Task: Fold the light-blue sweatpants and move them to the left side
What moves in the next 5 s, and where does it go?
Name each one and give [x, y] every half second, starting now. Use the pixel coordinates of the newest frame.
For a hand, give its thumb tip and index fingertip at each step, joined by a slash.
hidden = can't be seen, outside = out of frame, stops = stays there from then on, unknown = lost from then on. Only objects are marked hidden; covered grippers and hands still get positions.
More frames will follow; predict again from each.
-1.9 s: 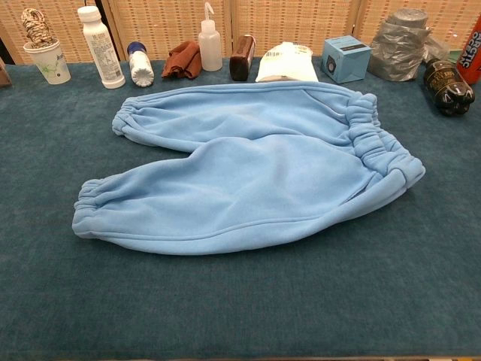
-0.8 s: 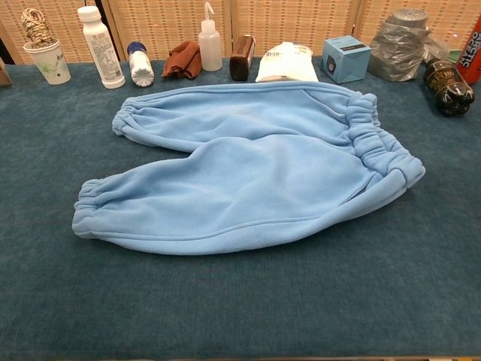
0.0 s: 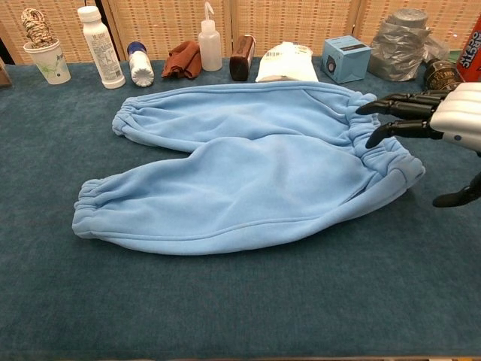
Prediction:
light-blue sweatpants: [252, 165] [252, 165] [252, 164] [252, 158] [254, 154] [256, 153] [256, 152] [256, 153] [258, 150] [261, 148] [253, 141]
left robot hand: outside outside outside outside [64, 224]/[111, 120] [111, 244]/[156, 147] [107, 248]/[154, 149] [119, 249]/[165, 153] [132, 211]/[164, 162] [129, 183]/[138, 170] [121, 153]/[130, 138]
right robot hand: [434, 203]/[368, 147] [392, 208]/[355, 177] [379, 198]/[369, 178] [378, 185]/[381, 168] [387, 174]/[394, 156] [389, 171]/[397, 153] [388, 165]/[395, 147] [385, 165]/[392, 147] [384, 163]/[392, 146] [384, 165]/[392, 147] [369, 149]/[377, 130]

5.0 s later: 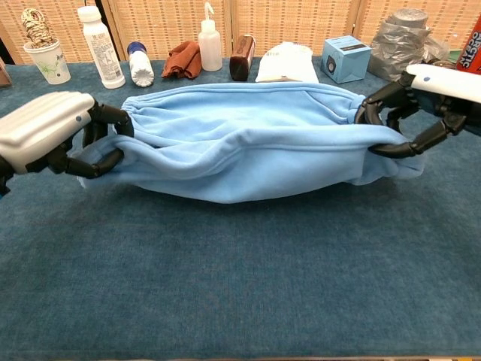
light-blue sweatpants: [253, 141] [254, 125] [261, 107] [262, 103] [262, 105] [259, 117] stops
left robot hand: [121, 153]/[130, 138] [126, 99]/[135, 86] [137, 86]/[144, 73] [148, 83]/[154, 69] [150, 83]/[157, 60] [141, 90]/[152, 25] [129, 79]/[140, 1] outside outside outside outside
right robot hand: [369, 149]/[377, 130] [345, 96]/[353, 77] [349, 70]/[356, 53] [344, 64]/[352, 48] [345, 61]/[353, 39] [358, 59]/[368, 8] [381, 54]/[382, 7] [394, 104]/[357, 45] [385, 138]/[325, 76] [361, 146]/[302, 94] [375, 149]/[322, 110]

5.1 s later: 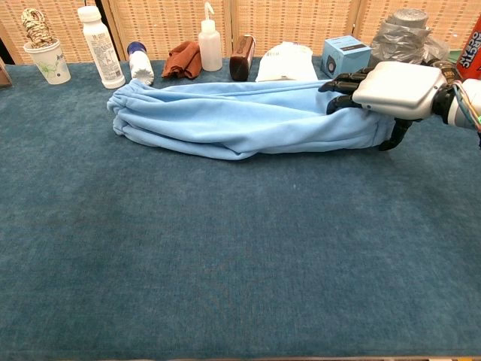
light-blue sweatpants: [259, 117] [267, 117] [285, 116] [293, 117] [271, 117] [248, 113] [236, 109] [229, 108] stops
left robot hand: outside outside outside outside outside outside outside outside [25, 102]/[20, 2] [99, 92]/[117, 5] [157, 103]/[198, 29]
right robot hand: [379, 149]/[328, 114] [377, 141]/[341, 114] [404, 134]/[369, 104] [410, 117]/[370, 87] [357, 95]/[312, 67] [288, 79]/[258, 46] [258, 74]/[237, 35] [265, 62]/[256, 6] [404, 71]/[410, 0] outside outside

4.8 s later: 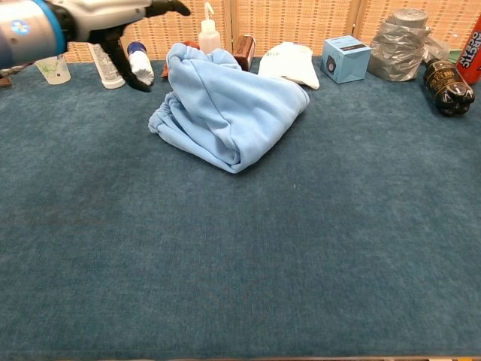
light-blue sweatpants: [228, 108] [228, 110] [228, 112] [230, 112] [231, 108] [227, 104] [200, 95] [136, 80] [34, 73] [30, 95] [32, 125]
left robot hand: [150, 90]/[189, 14] [167, 121]/[211, 53] [169, 141]/[212, 76] [169, 147]/[210, 83] [177, 130]/[211, 83] [177, 114]/[206, 80] [155, 96]/[179, 69] [95, 67]/[110, 46] outside outside [0, 124]/[42, 50]

